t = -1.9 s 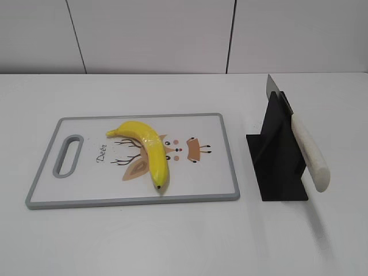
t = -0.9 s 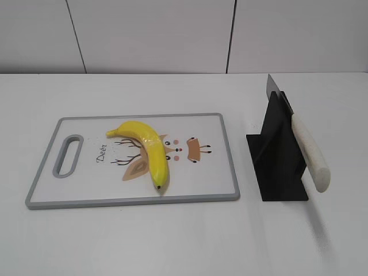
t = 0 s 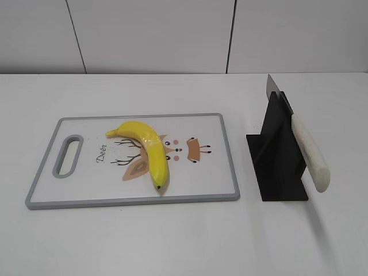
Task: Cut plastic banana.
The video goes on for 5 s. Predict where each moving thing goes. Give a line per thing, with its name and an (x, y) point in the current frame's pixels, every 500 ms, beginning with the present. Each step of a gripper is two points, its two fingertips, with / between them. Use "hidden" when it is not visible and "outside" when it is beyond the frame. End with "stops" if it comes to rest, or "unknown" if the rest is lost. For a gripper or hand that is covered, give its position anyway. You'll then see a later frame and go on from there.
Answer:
knife with white handle: (297, 130) (297, 130) (297, 130) (297, 130) (301, 129) (306, 84) (302, 28) (270, 26) (218, 56) (182, 78) (174, 87)
robot's left gripper: outside outside outside outside outside outside outside outside (1, 44)/(18, 71) (104, 53)/(102, 85) (125, 92)/(124, 103)
robot's right gripper: outside outside (304, 154)/(343, 151) (280, 182)/(314, 181) (302, 192)/(314, 192) (310, 149)/(322, 149) (306, 74)/(318, 73) (295, 83)/(301, 76) (257, 93)/(256, 86) (242, 107)/(239, 101) (227, 108)/(224, 101)

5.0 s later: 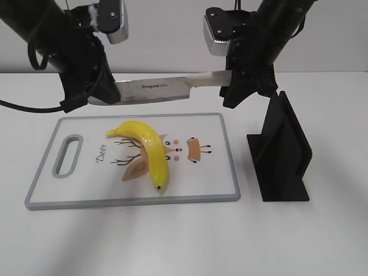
knife with white handle: (174, 87) (172, 90) (173, 133) (171, 113) (169, 92) (172, 81) (190, 58) (229, 13) (290, 13) (325, 58) (330, 95)
robot's left gripper: (125, 95)/(124, 102) (128, 106)/(128, 106) (136, 152)/(136, 152) (137, 151)/(137, 151) (133, 112)/(133, 112) (127, 80)/(127, 89) (92, 15)/(101, 50) outside/(3, 41) outside outside outside
robot's right gripper: (226, 107)/(224, 100) (222, 105)/(220, 98) (215, 151)/(213, 145) (216, 150)/(214, 144) (220, 109)/(218, 102) (222, 98)/(220, 91) (232, 87)/(232, 80) (243, 39)/(251, 36) (297, 57)/(309, 57) (334, 116)/(348, 116) (342, 157)/(355, 157)

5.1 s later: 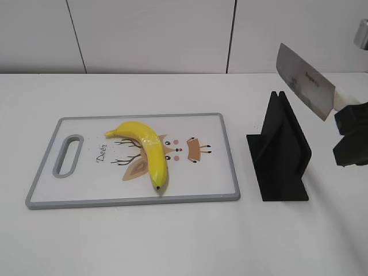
knife with white handle: (329, 100) (322, 109) (315, 114) (316, 114) (318, 116) (311, 130) (304, 142) stops
robot's right gripper: (342, 159)/(355, 159) (333, 161)/(346, 162) (323, 163)/(336, 163) (323, 160)/(336, 160) (321, 159)/(334, 160) (317, 173)/(329, 174) (303, 165)/(329, 167) (295, 140)/(331, 140) (327, 112)/(363, 103) outside outside

